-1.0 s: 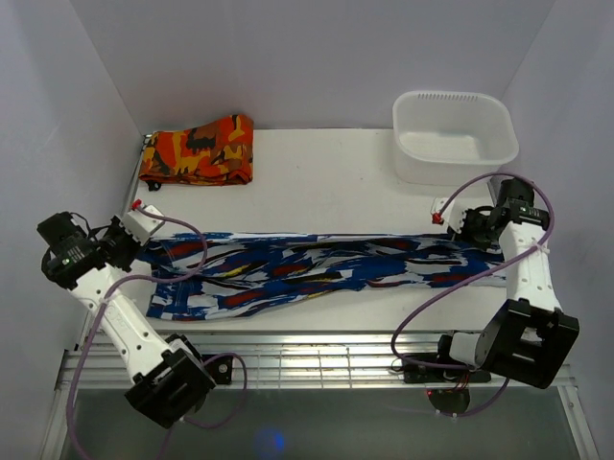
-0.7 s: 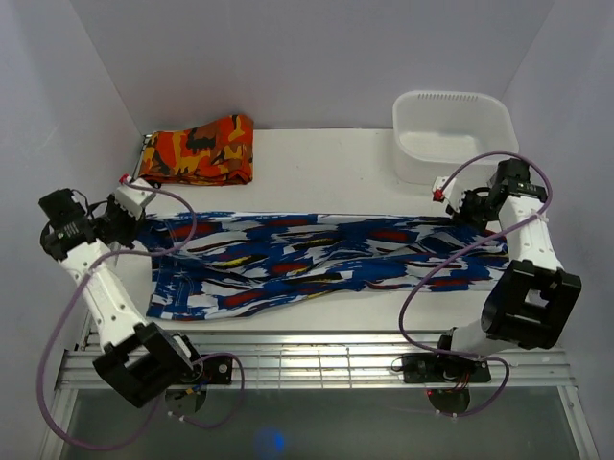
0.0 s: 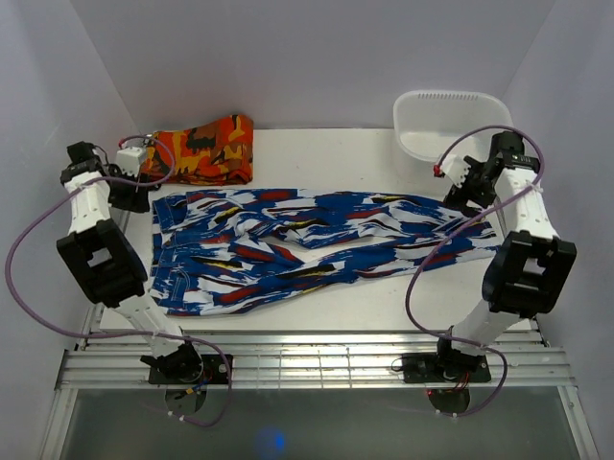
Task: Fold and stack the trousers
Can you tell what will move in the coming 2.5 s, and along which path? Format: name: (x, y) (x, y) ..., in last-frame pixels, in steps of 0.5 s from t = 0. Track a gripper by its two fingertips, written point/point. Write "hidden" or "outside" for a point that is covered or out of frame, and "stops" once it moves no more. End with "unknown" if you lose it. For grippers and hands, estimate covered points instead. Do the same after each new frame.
blue patterned trousers: (296, 244) (296, 244) (296, 244) (296, 244) (297, 245) (308, 250)
robot's left gripper: (133, 203)/(151, 208) (177, 280)/(188, 281) (174, 281)/(184, 278) (167, 281)/(177, 277) (165, 281)/(174, 278) (159, 279)/(161, 279)
robot's right gripper: (463, 215)/(476, 189) (451, 248)/(455, 225) (458, 212)/(458, 195) (466, 227)/(463, 205) (463, 229)/(463, 228) (496, 247)/(496, 247)

